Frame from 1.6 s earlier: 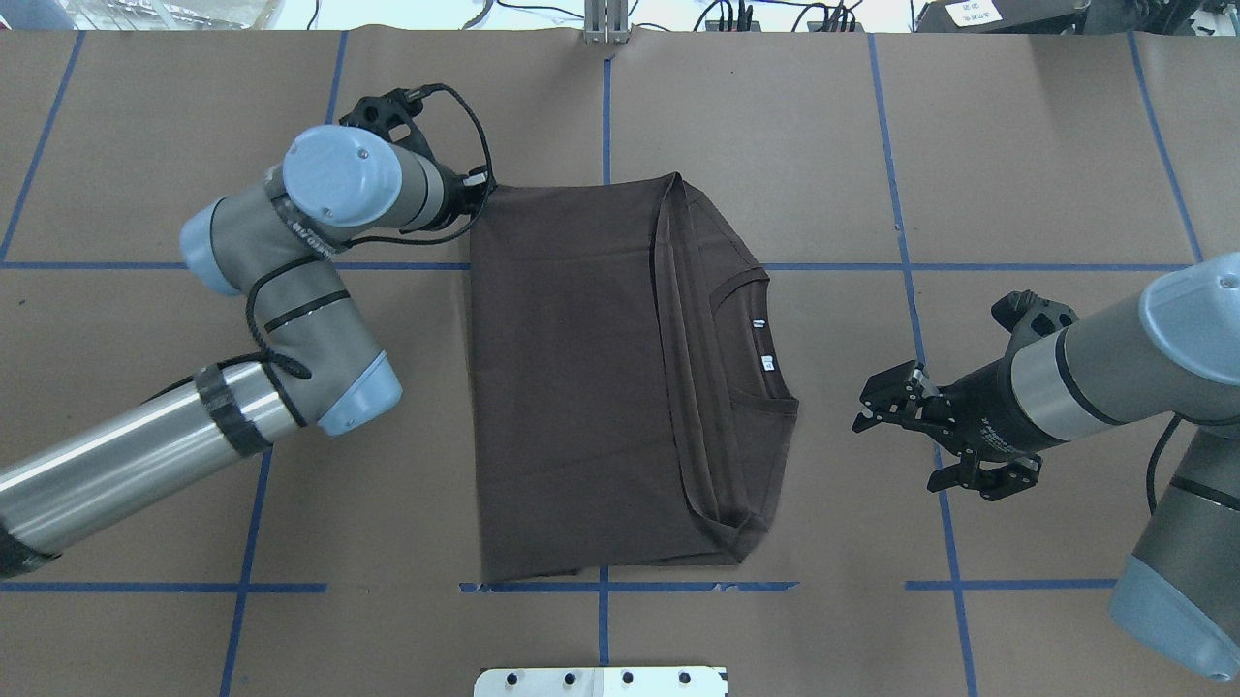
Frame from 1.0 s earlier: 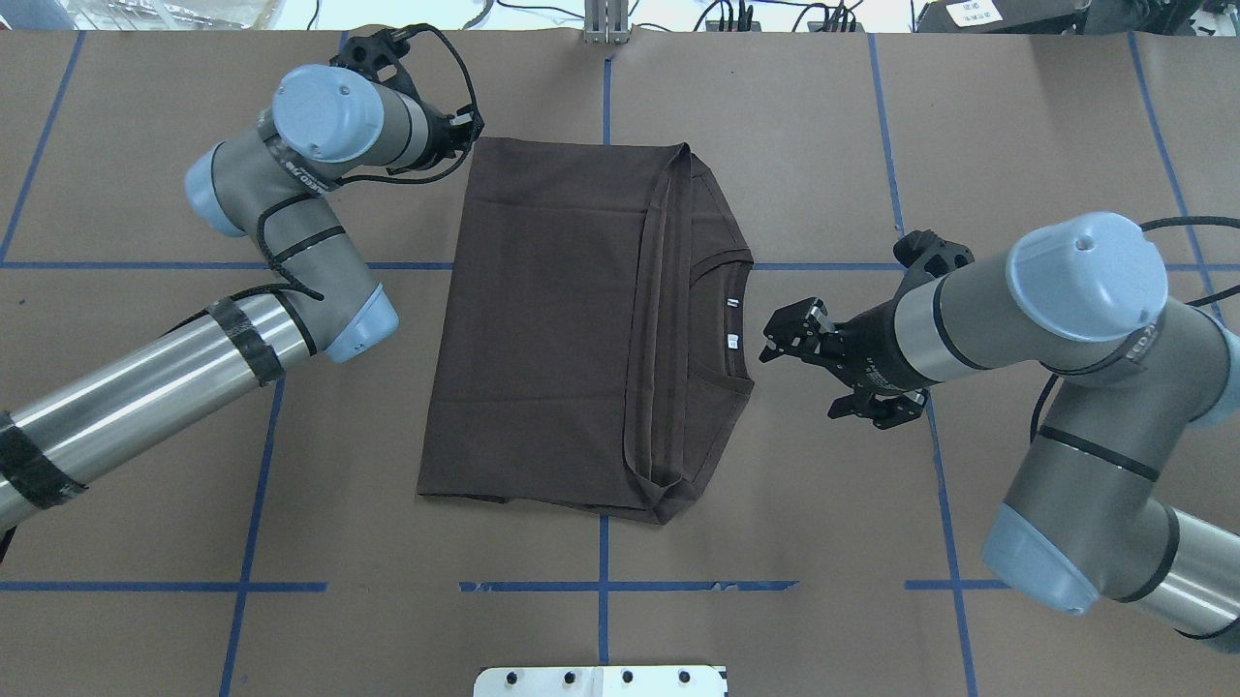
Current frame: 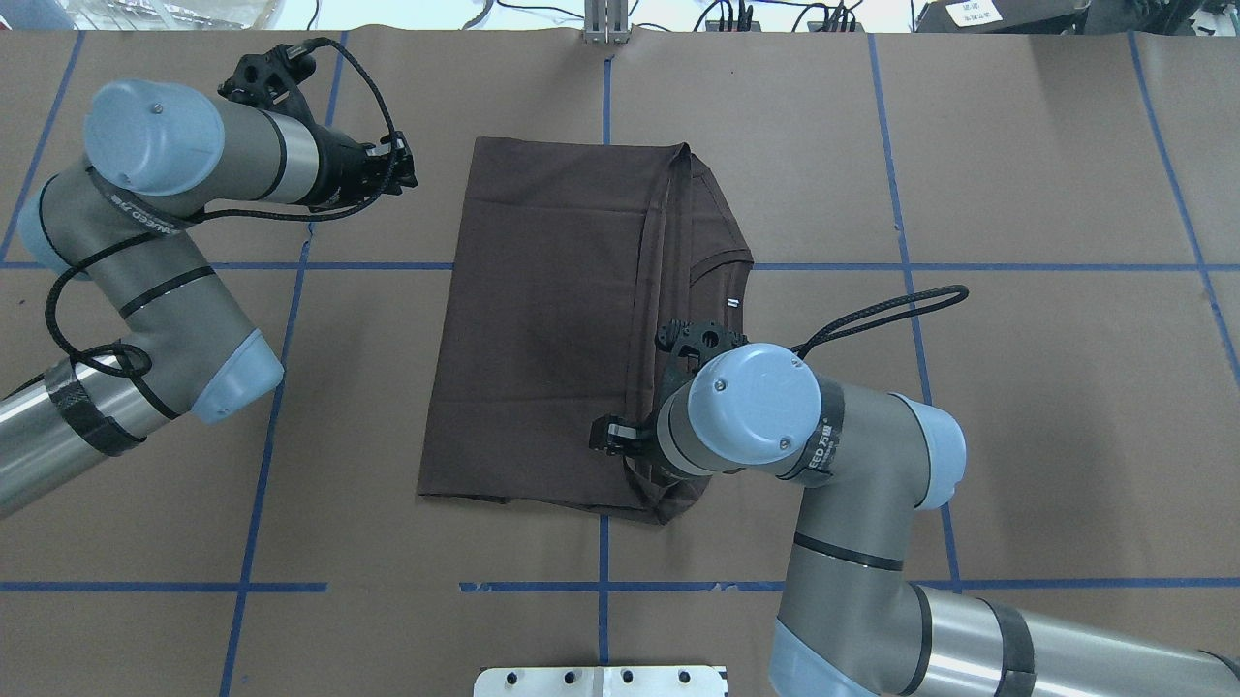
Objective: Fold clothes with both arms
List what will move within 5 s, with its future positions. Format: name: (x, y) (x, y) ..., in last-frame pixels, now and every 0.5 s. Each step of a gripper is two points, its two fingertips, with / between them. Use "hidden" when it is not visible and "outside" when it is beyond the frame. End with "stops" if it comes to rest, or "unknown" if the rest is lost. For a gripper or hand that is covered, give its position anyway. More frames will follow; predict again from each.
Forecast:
robot's right gripper: (615, 448)/(689, 461) (603, 464)/(661, 464) (614, 472)/(659, 470) (650, 477)/(650, 477) (685, 487)/(685, 487) (681, 509)/(718, 507) (659, 494)/(733, 510) (658, 461)/(712, 504) (664, 460)/(712, 503) (672, 468)/(711, 504) (687, 489)/(691, 492)

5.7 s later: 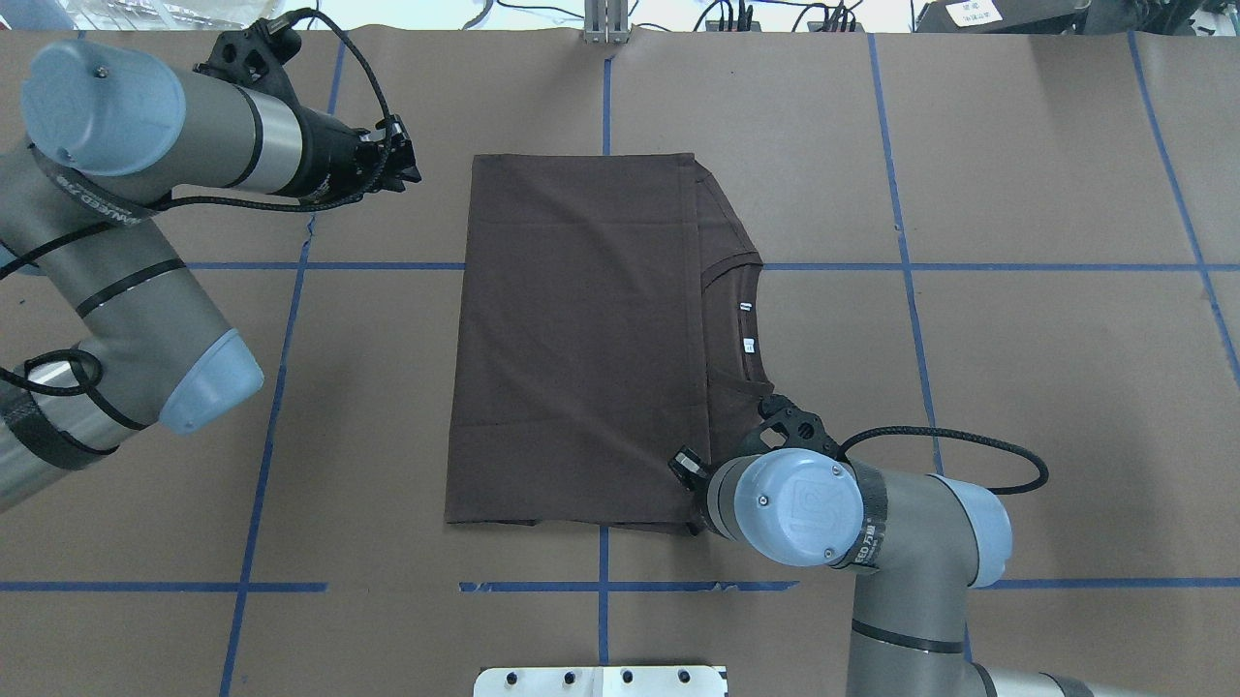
robot's left gripper: (403, 182)/(417, 173) (402, 183)/(417, 174) (401, 183)/(416, 174) (402, 183)/(416, 174) (402, 183)/(417, 174) (403, 184)/(417, 175) (446, 287)/(462, 274) (460, 454)/(479, 436) (450, 532)/(474, 509) (453, 549)/(478, 527) (461, 552)/(485, 531)
robot's right gripper: (704, 496)/(705, 496) (708, 501)/(712, 505) (693, 491)/(730, 523) (694, 501)/(728, 531) (703, 511)/(718, 524) (708, 515)/(710, 516) (718, 517)/(720, 518) stops

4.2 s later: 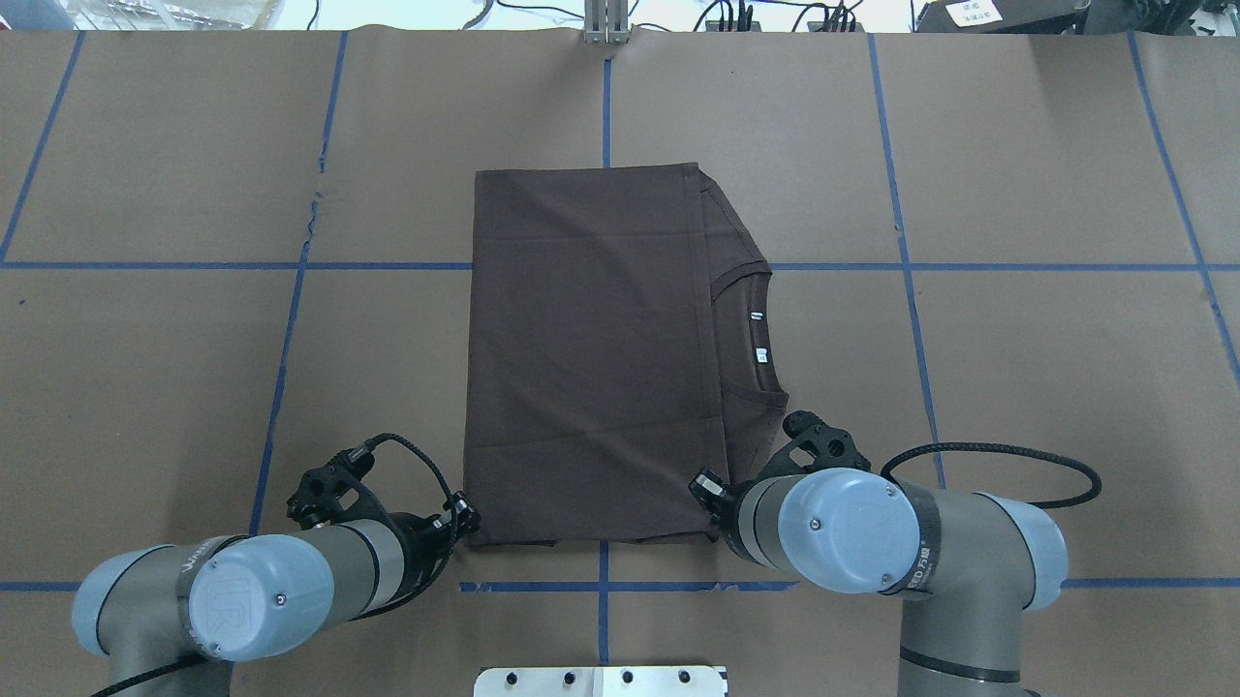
dark brown T-shirt: (612, 356) (612, 356) (612, 356) (615, 358) (619, 361) (623, 363) (628, 353) (633, 341) (637, 328) (634, 319) (631, 312)
robot's left gripper: (450, 544)/(475, 522) (456, 551)/(480, 530) (461, 551)/(485, 531) (467, 545)/(480, 533) (487, 534)/(487, 533) (484, 528)/(485, 527) (475, 527)/(476, 527) (495, 396)/(496, 396) (486, 315)/(486, 314) (487, 270)/(487, 270) (473, 196)/(477, 194)
robot's right gripper: (722, 518)/(723, 519) (722, 516)/(724, 517) (725, 514)/(726, 516) (728, 514)/(729, 515) (728, 515)/(729, 516) (735, 516)/(737, 517) (753, 527)/(754, 529) (745, 421)/(746, 422) (729, 314)/(730, 315) (721, 264)/(722, 265) (710, 221)/(716, 226)

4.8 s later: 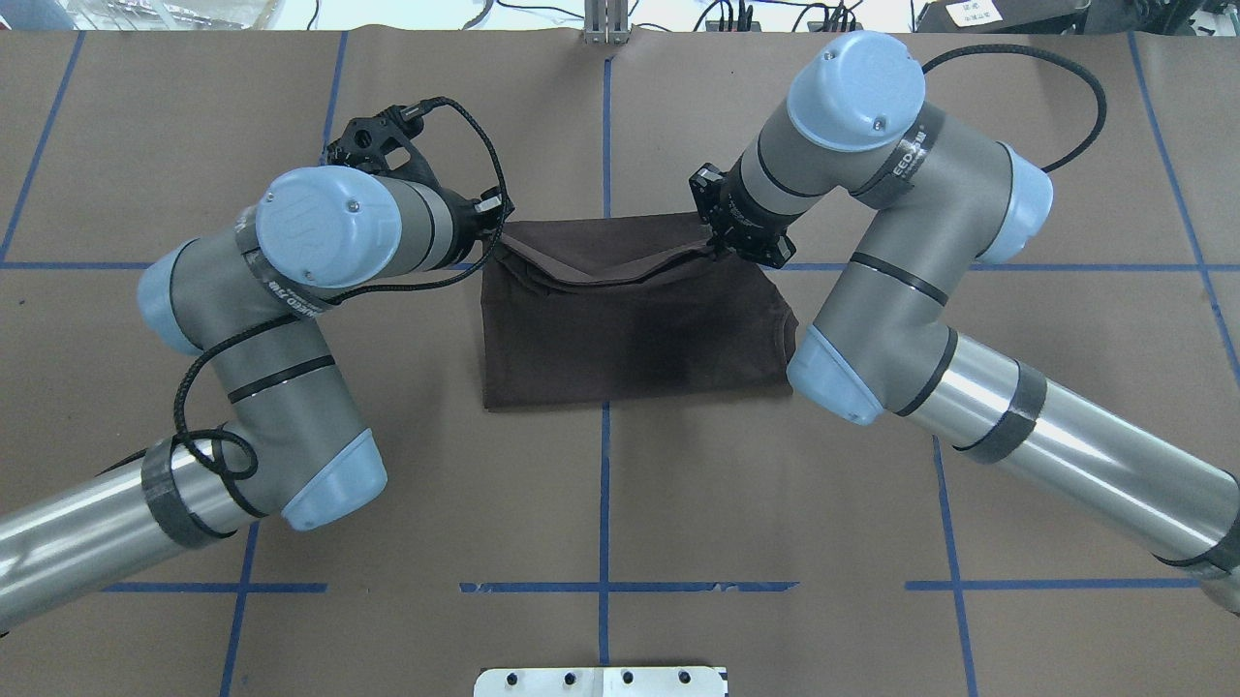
robot's left gripper: (483, 227)/(484, 227) (447, 163)/(472, 152) (390, 132)/(427, 117) (174, 102)/(215, 102) outside outside outside outside outside outside outside
robot's right gripper: (715, 244)/(717, 245) (716, 162)/(749, 184) (789, 98)/(848, 135) (988, 86)/(1053, 106) (1222, 104)/outside outside outside outside outside stops

